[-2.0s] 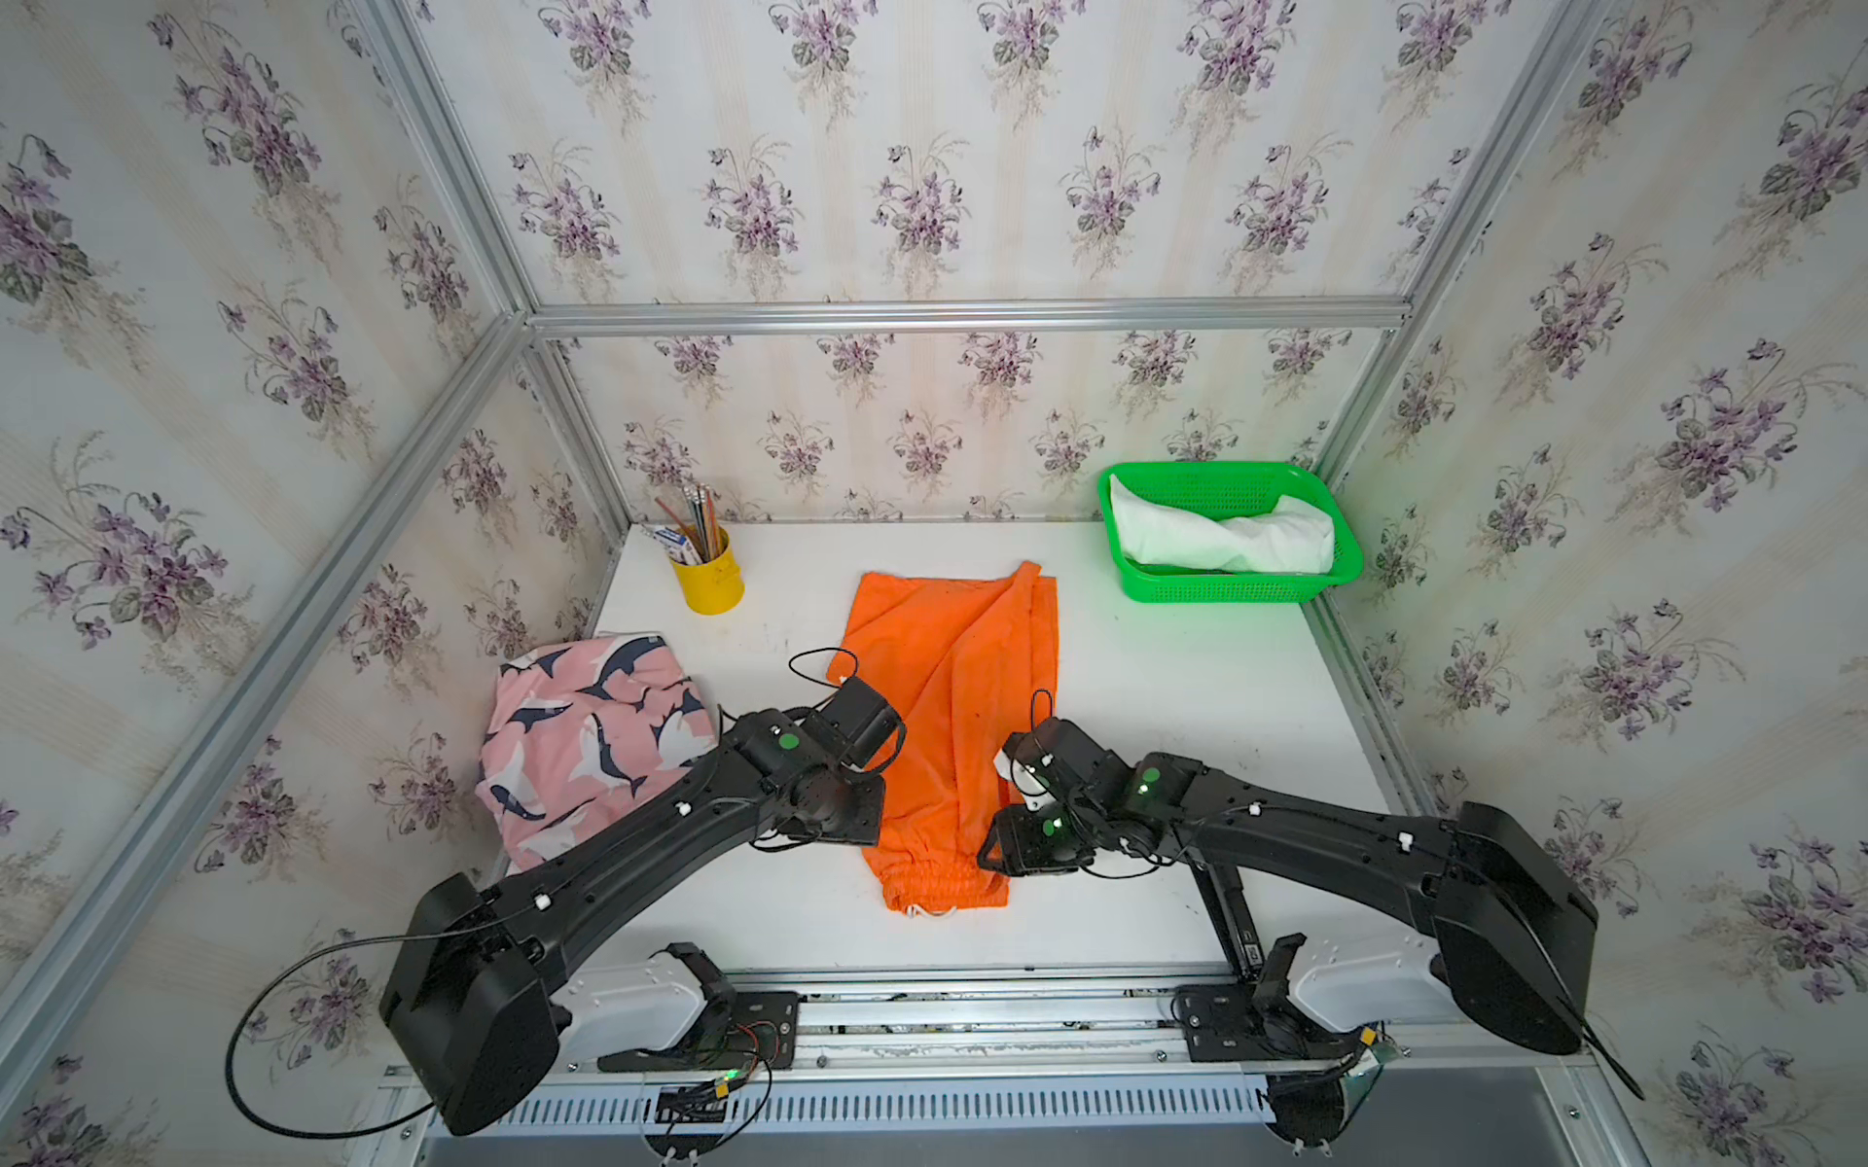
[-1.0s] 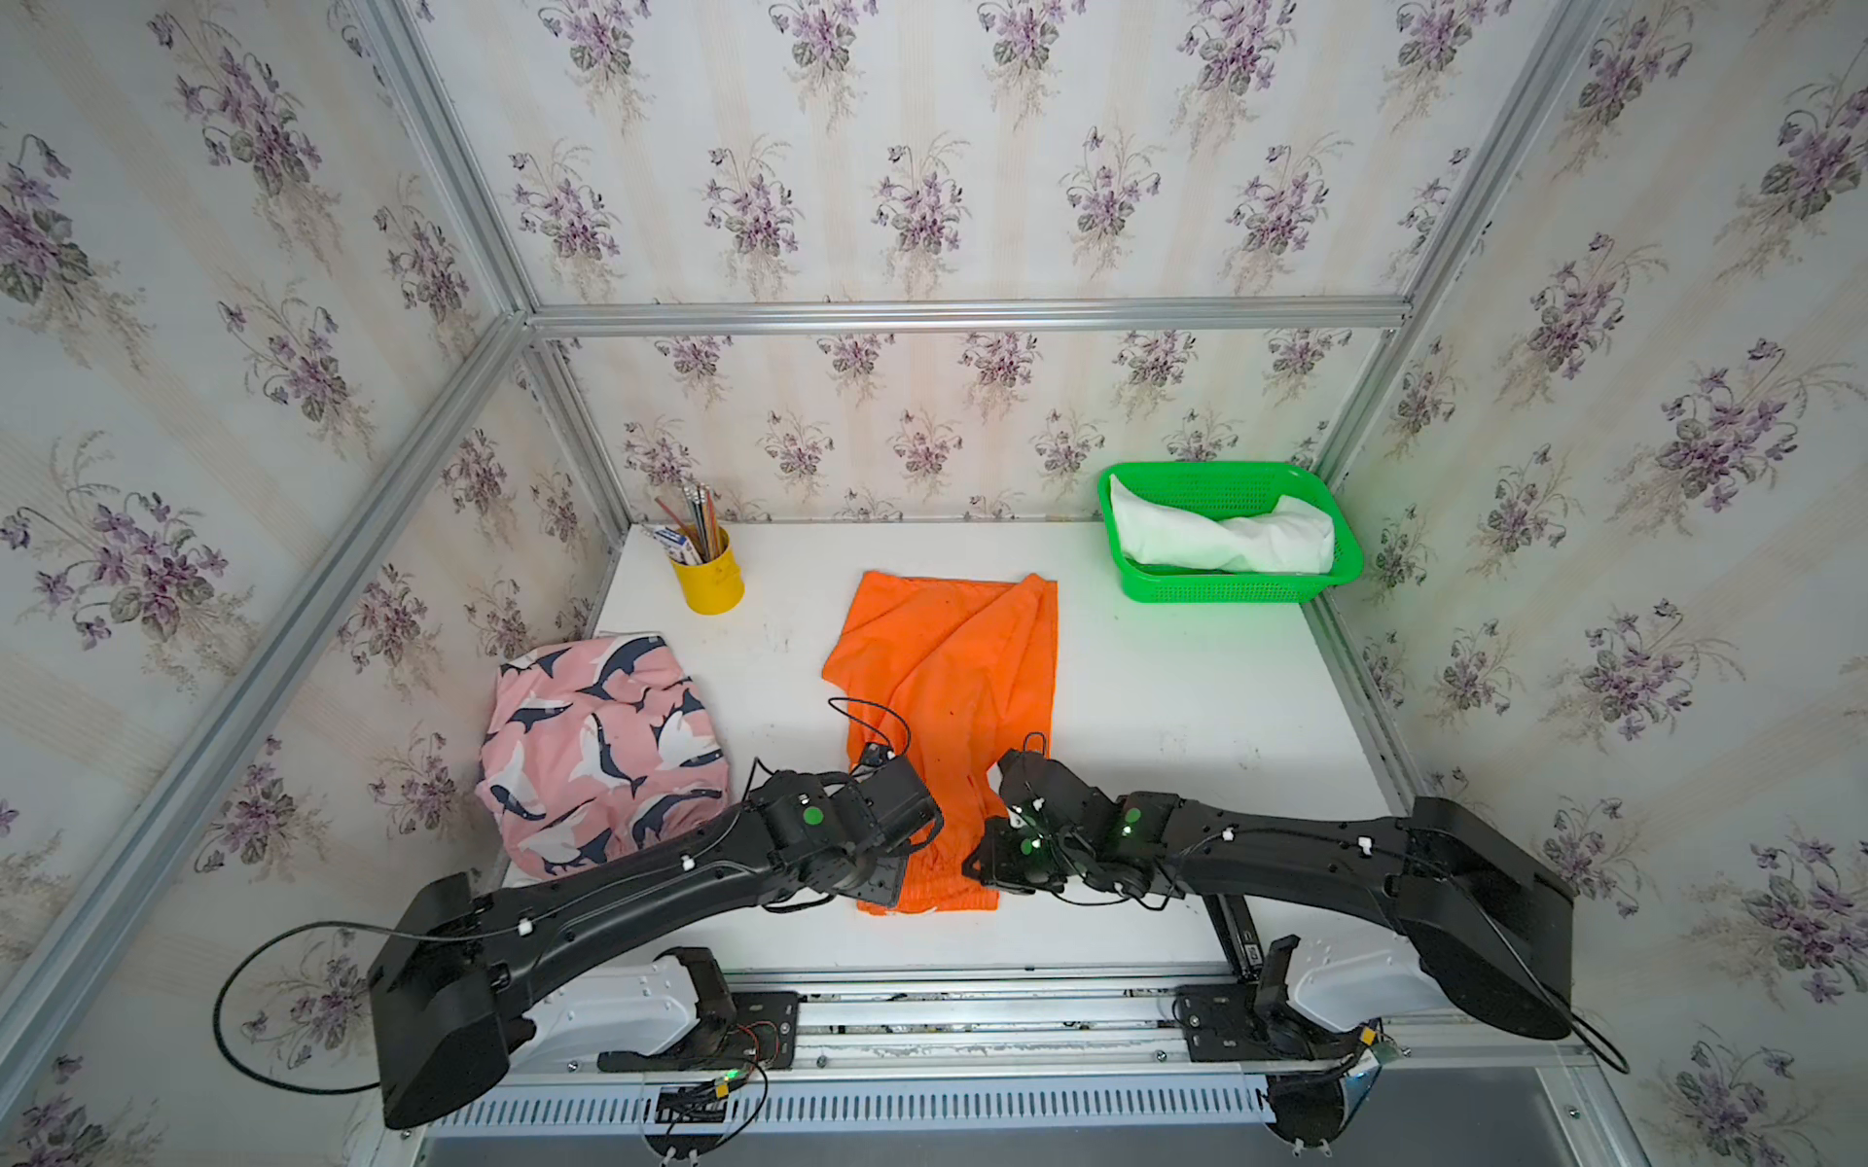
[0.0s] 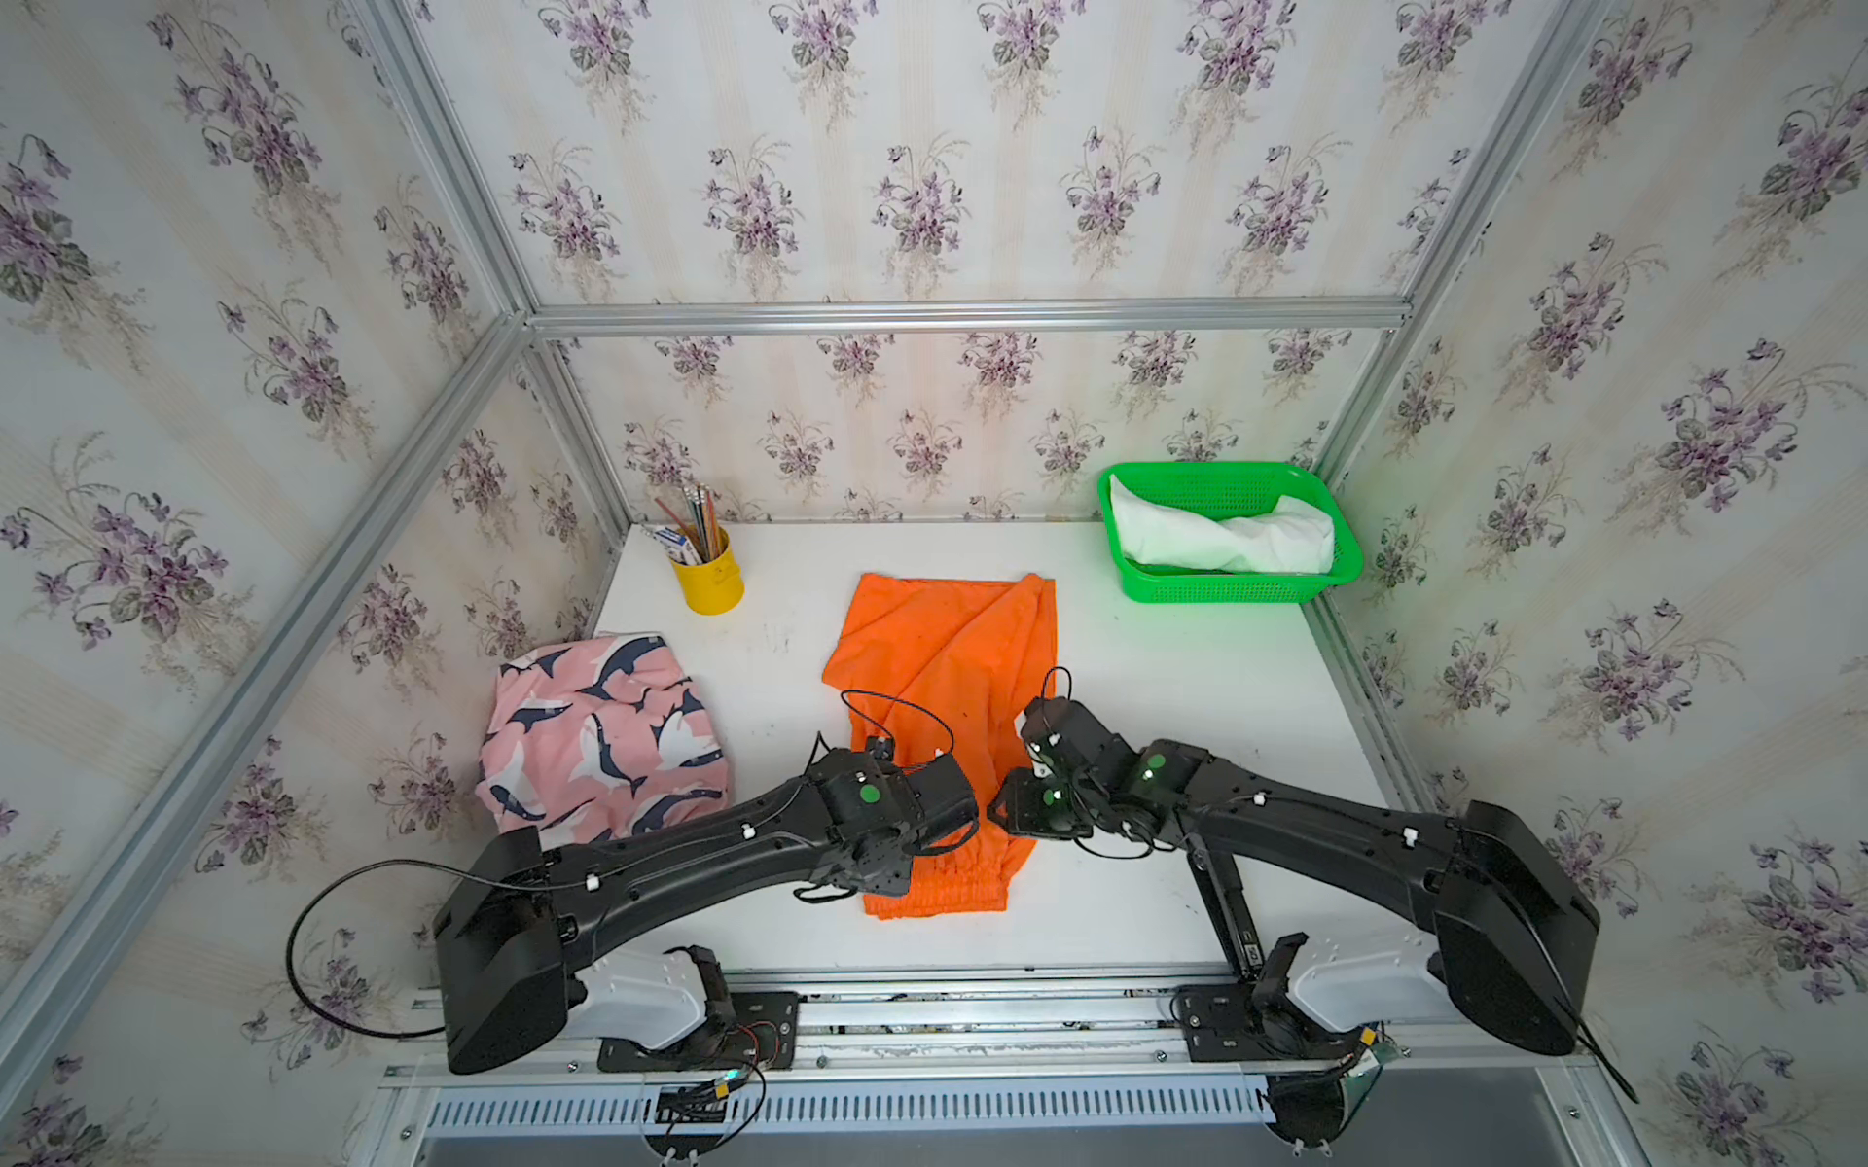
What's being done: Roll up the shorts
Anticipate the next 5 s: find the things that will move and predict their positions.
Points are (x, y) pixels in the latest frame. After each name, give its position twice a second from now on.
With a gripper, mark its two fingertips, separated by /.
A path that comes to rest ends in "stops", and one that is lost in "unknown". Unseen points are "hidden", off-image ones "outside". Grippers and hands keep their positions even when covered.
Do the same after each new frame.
orange shorts: (952, 729) (949, 729) (957, 732) (981, 738) (1010, 764) stops
robot's left gripper: (840, 859)/(882, 866) (910, 889)/(950, 898) (873, 900)/(913, 902) (805, 830)/(842, 820) (809, 779)/(846, 771) (830, 855)/(872, 848) (810, 878)/(848, 861) (794, 856)/(834, 838) (832, 826)/(846, 821) (800, 833)/(815, 825) (790, 835)/(807, 827)
robot's right gripper: (988, 808)/(1012, 810) (966, 666)/(984, 667) (987, 654)/(1000, 656) (1051, 739)/(1065, 743) (1106, 727)/(1126, 733) (1120, 732)/(1141, 738) (1123, 768)/(1143, 774) (1133, 752)/(1152, 758) (1135, 753)/(1152, 759) (1123, 777)/(1143, 786) (1177, 769)/(1181, 771)

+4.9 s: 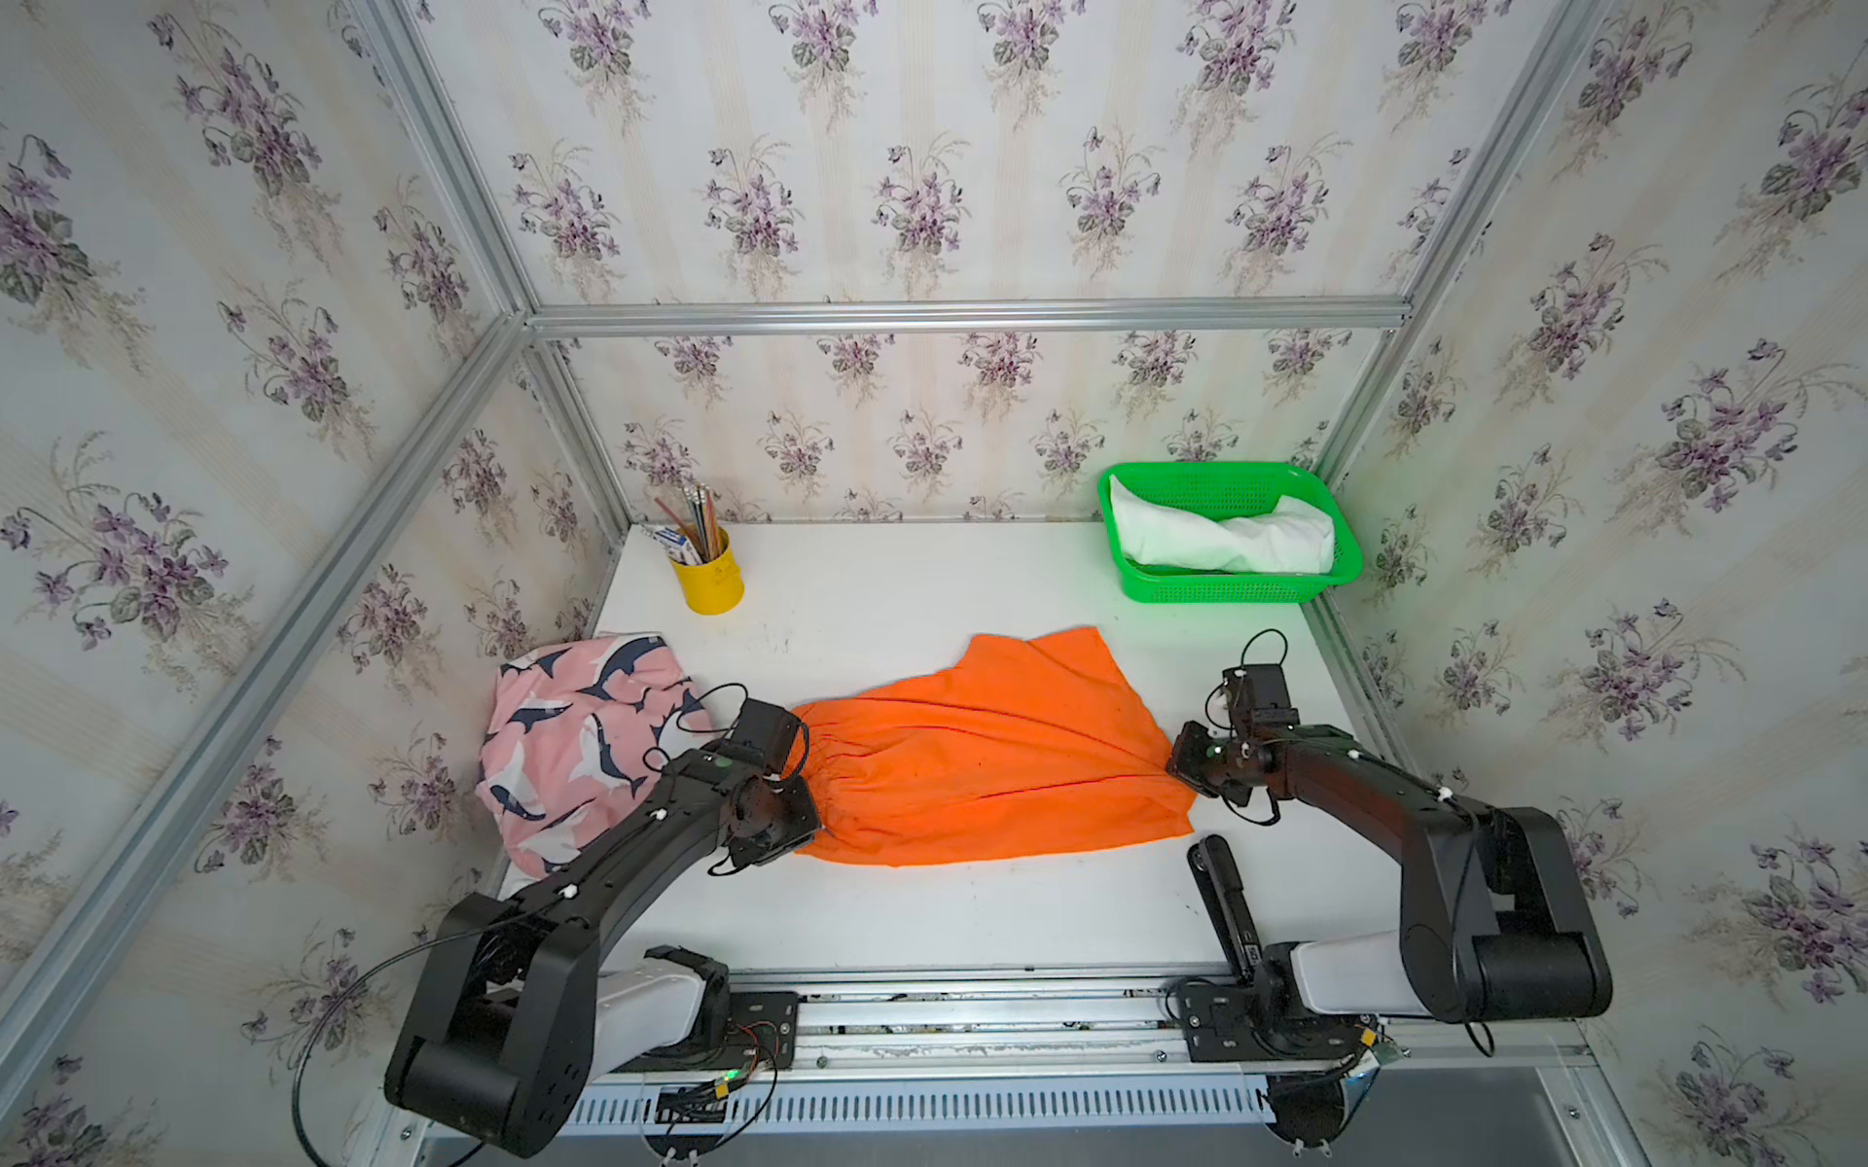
orange shorts: (998, 759) (1001, 759) (1001, 759) (999, 759) (996, 761) (991, 775) (987, 779) (945, 728) (936, 727) (938, 743) (941, 745)
robot's left gripper: (791, 841)/(808, 833) (794, 792)/(823, 781) (797, 812)/(844, 798) (822, 797)/(847, 790) (816, 778)/(821, 777) (779, 826)/(815, 813) (788, 781)/(822, 777) (813, 847)/(850, 844) (907, 838)/(953, 836) (866, 862)/(917, 862) (873, 853)/(921, 854)
robot's right gripper: (1173, 767)/(1176, 769) (1158, 738)/(1172, 746) (1163, 754)/(1189, 768) (1158, 772)/(1175, 781) (1168, 743)/(1172, 745) (1175, 758)/(1197, 774) (1090, 780)/(1109, 789) (1012, 663)/(1025, 666) (983, 641)/(997, 642) (991, 837)/(1007, 836) (973, 840)/(986, 839)

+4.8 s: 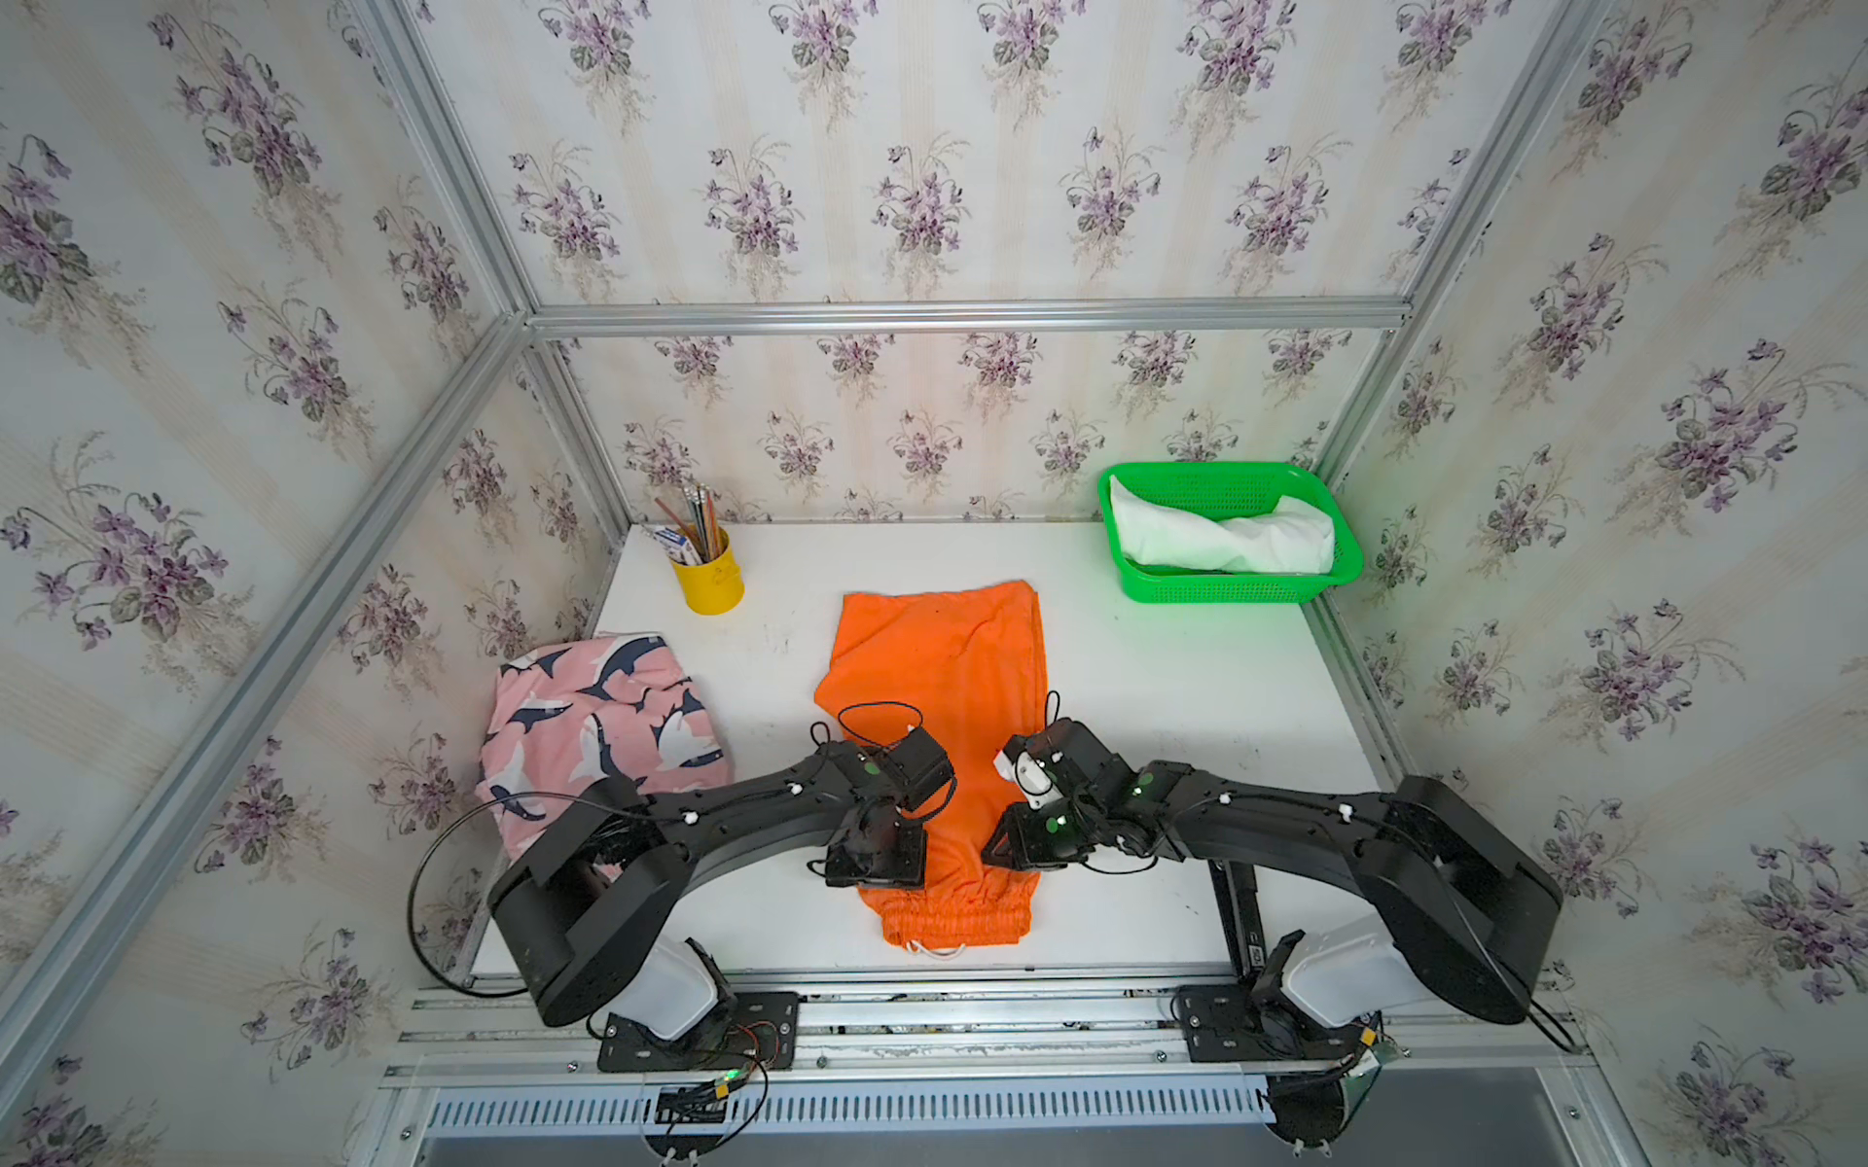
orange shorts: (940, 753) (942, 734) (943, 724) (943, 724) (943, 720) (945, 708) stops
robot's left gripper: (862, 878)/(911, 879) (875, 810)/(925, 811) (828, 874)/(882, 869) (860, 895)/(912, 892) (906, 881)/(914, 879) (915, 850)/(926, 846) (919, 847)/(929, 842) (916, 837)/(927, 832) (921, 840)/(931, 835) (907, 857)/(918, 852) (910, 851)/(922, 846)
robot's right gripper: (982, 856)/(998, 856) (949, 786)/(962, 785) (980, 830)/(993, 828) (982, 877)/(992, 875) (984, 845)/(1006, 830) (954, 900)/(991, 820) (919, 888)/(960, 811) (927, 852)/(968, 792) (954, 846)/(991, 795) (974, 839)/(1001, 806) (980, 837)/(996, 819)

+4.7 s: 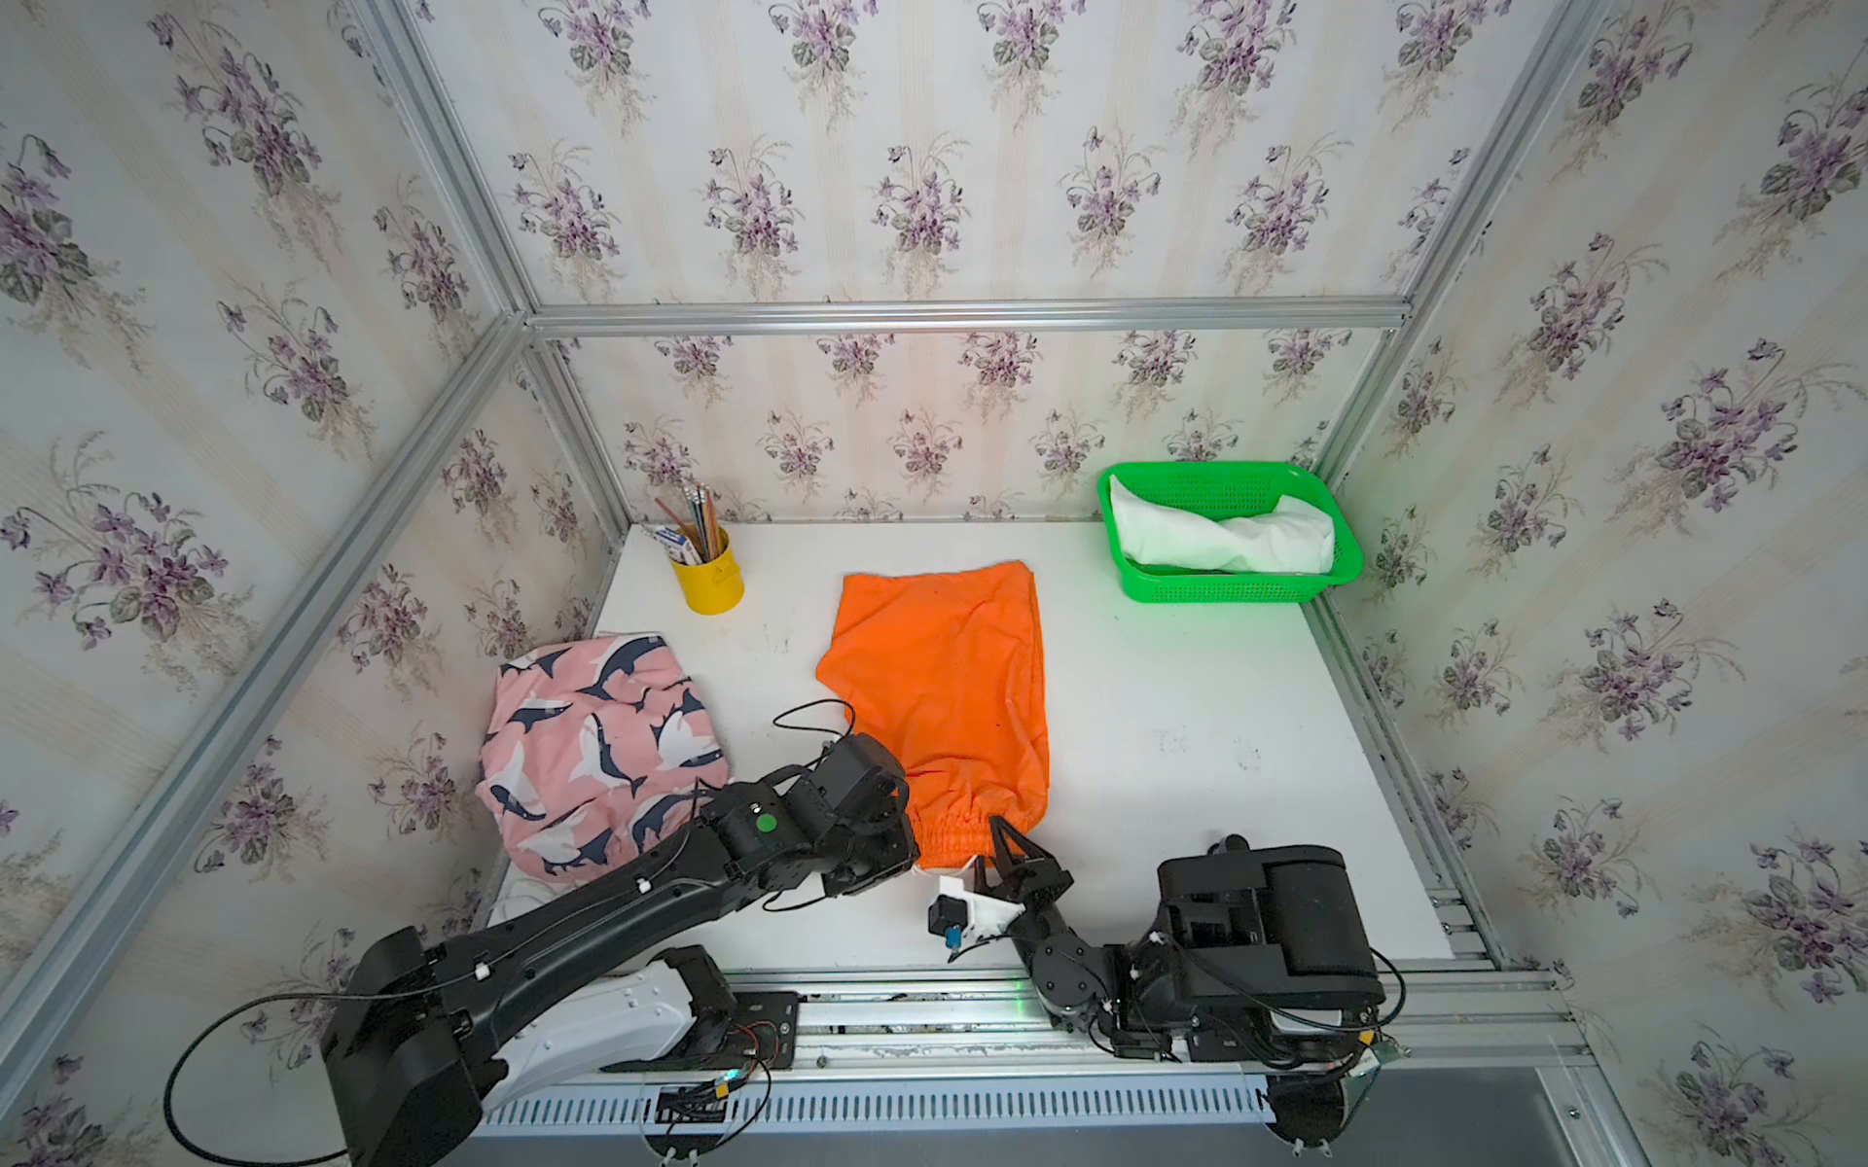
orange shorts: (943, 703) (941, 703) (939, 703) (937, 703) (937, 703) (935, 703) (927, 708) (928, 709) (926, 723) (923, 740) (921, 754)
robot's left gripper: (907, 857)/(918, 852) (911, 849)/(921, 844) (912, 845)/(922, 841) (908, 845)/(917, 840) (920, 830)/(930, 826) (921, 827)/(931, 823) (916, 832)/(926, 827) (907, 845)/(916, 839) (904, 849)/(925, 834) (828, 830)/(864, 818) (887, 861)/(906, 858)
robot's right gripper: (980, 836)/(996, 817) (978, 838)/(993, 821) (972, 847)/(990, 826) (960, 860)/(983, 832) (957, 868)/(990, 826) (929, 888)/(980, 821) (909, 844)/(955, 793) (963, 836)/(1000, 794) (977, 835)/(981, 829) (949, 855)/(954, 846) (953, 909)/(956, 898)

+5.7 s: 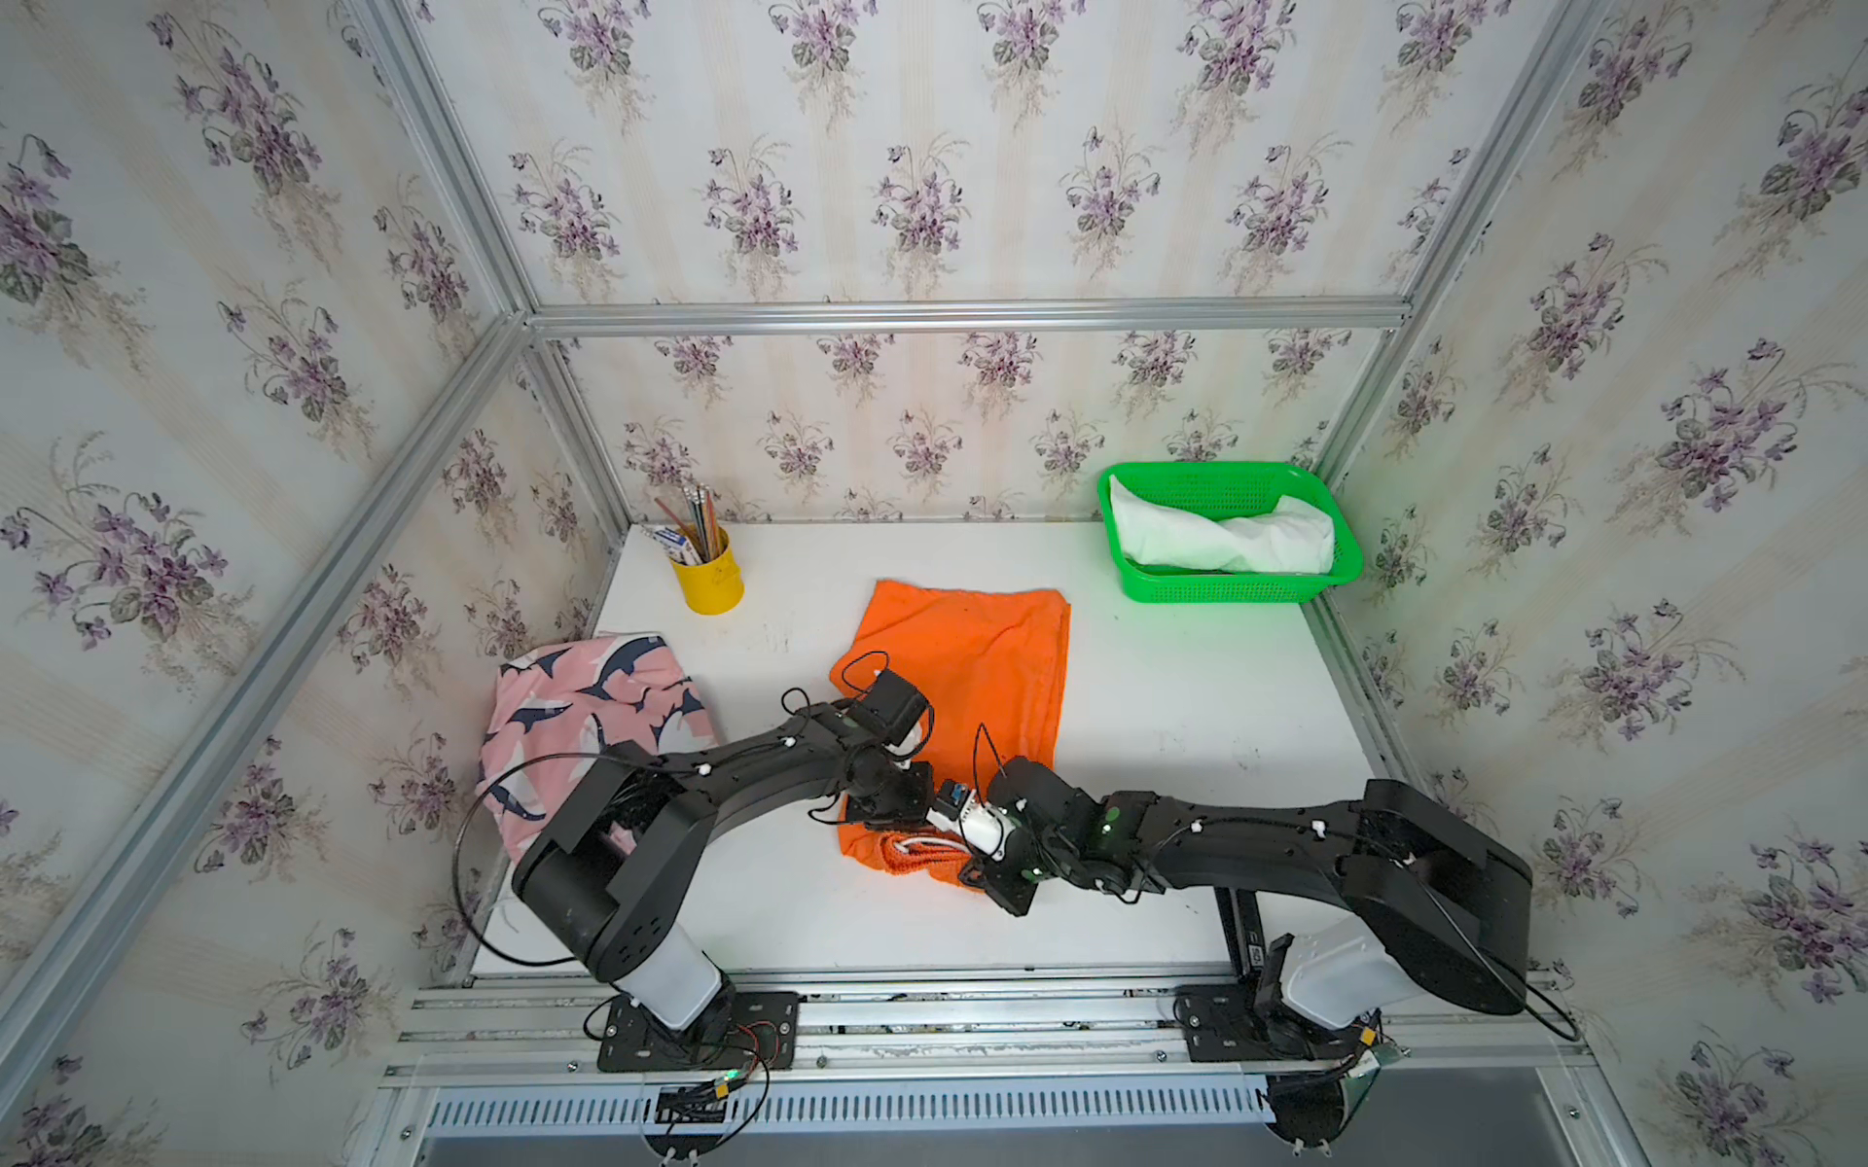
robot's left gripper: (910, 819)/(932, 817) (866, 796)/(911, 795) (887, 820)/(896, 820) (884, 812)/(896, 812) (873, 797)/(892, 797) (846, 767)/(879, 768) (849, 784)/(885, 784) (875, 804)/(911, 805) (888, 816)/(909, 817) stops
robot's right gripper: (962, 879)/(966, 870) (959, 855)/(963, 849) (962, 848)/(972, 837) (977, 832)/(995, 818) (982, 816)/(987, 814) stops

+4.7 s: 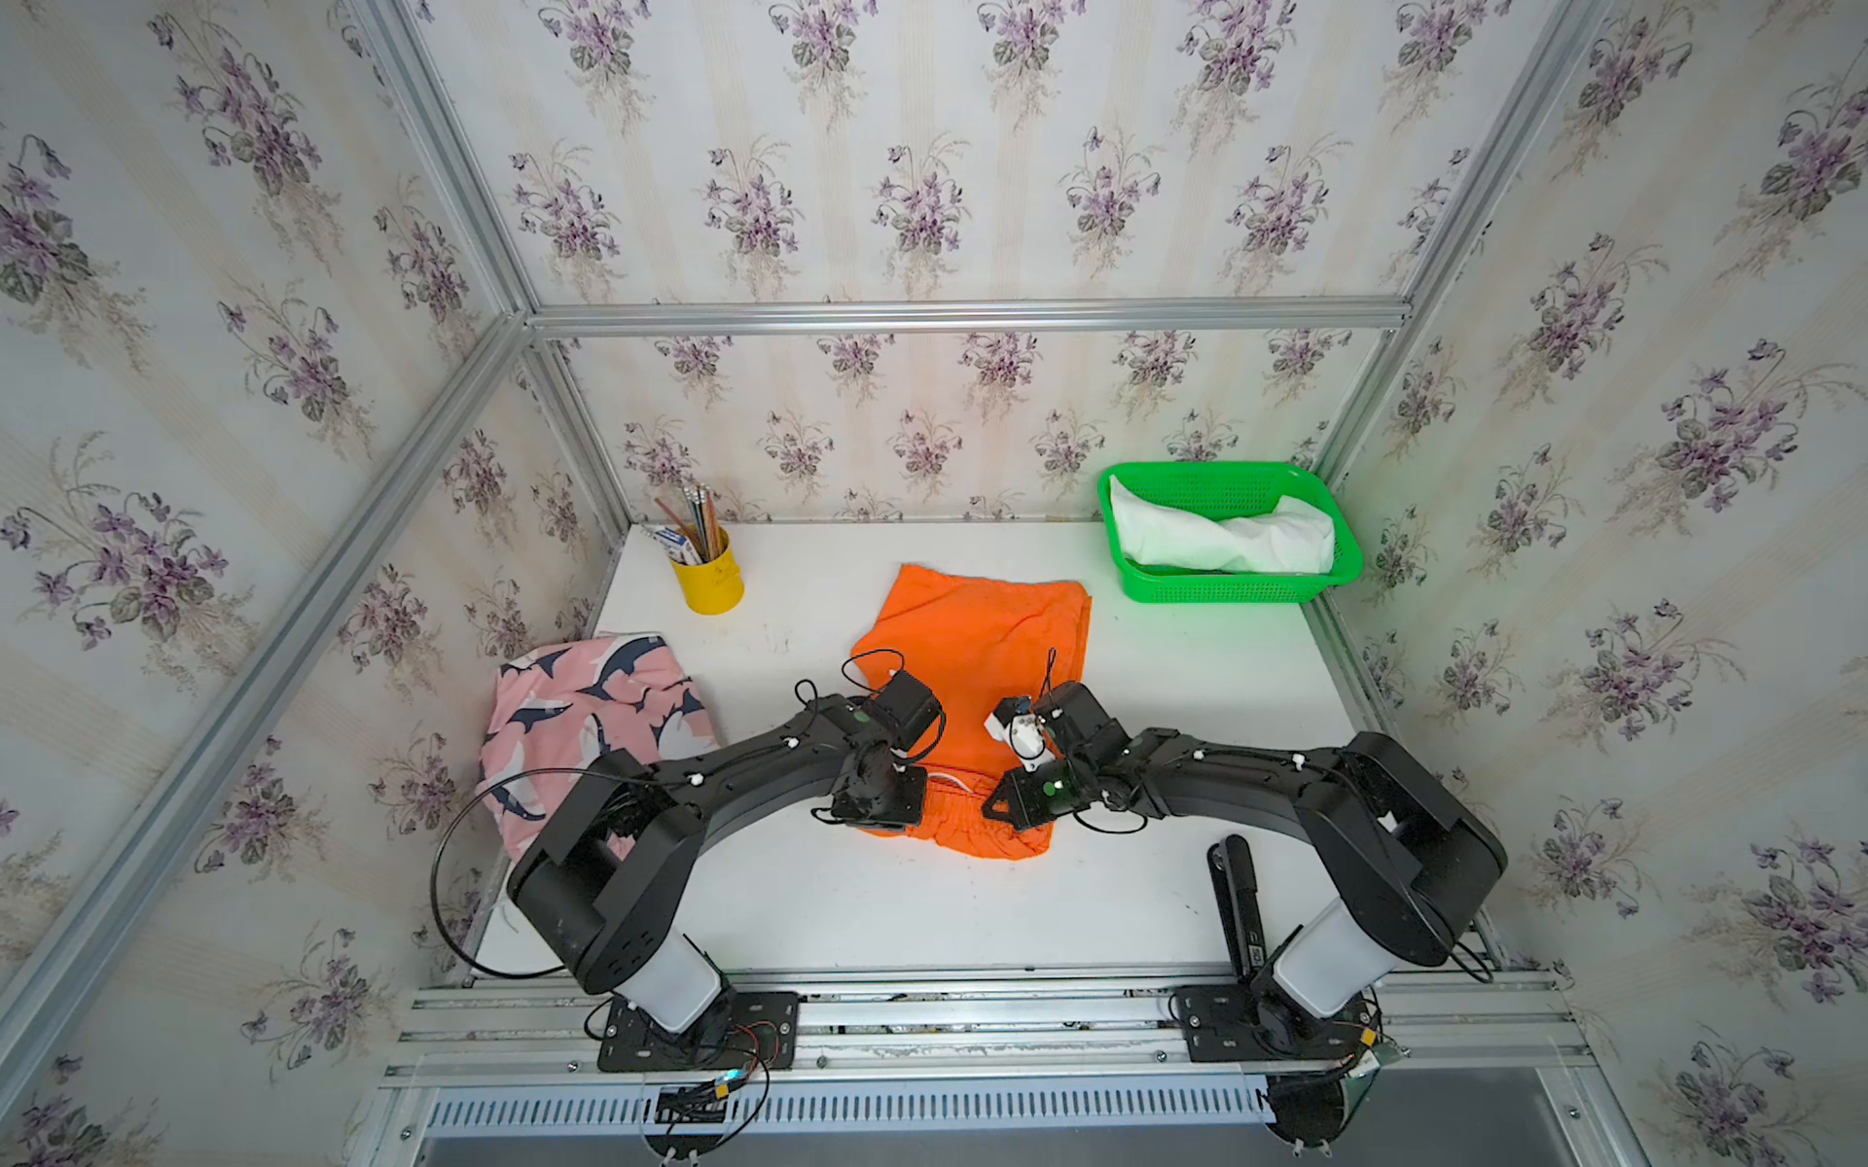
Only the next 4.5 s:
robot's left gripper: (893, 820)/(903, 821) (892, 820)/(903, 821) (892, 818)/(903, 819) (884, 807)/(904, 809) (860, 793)/(901, 797) (851, 815)/(899, 816) (879, 812)/(905, 814) (883, 803)/(909, 806) (868, 786)/(913, 790) (858, 858)/(919, 841)
robot's right gripper: (985, 811)/(990, 810) (985, 812)/(990, 811) (984, 814)/(988, 813) (976, 815)/(981, 814) (972, 815)/(976, 813) (968, 816)/(973, 814) (975, 826)/(992, 822) (945, 817)/(969, 802) (947, 825)/(952, 822) (945, 829)/(950, 827)

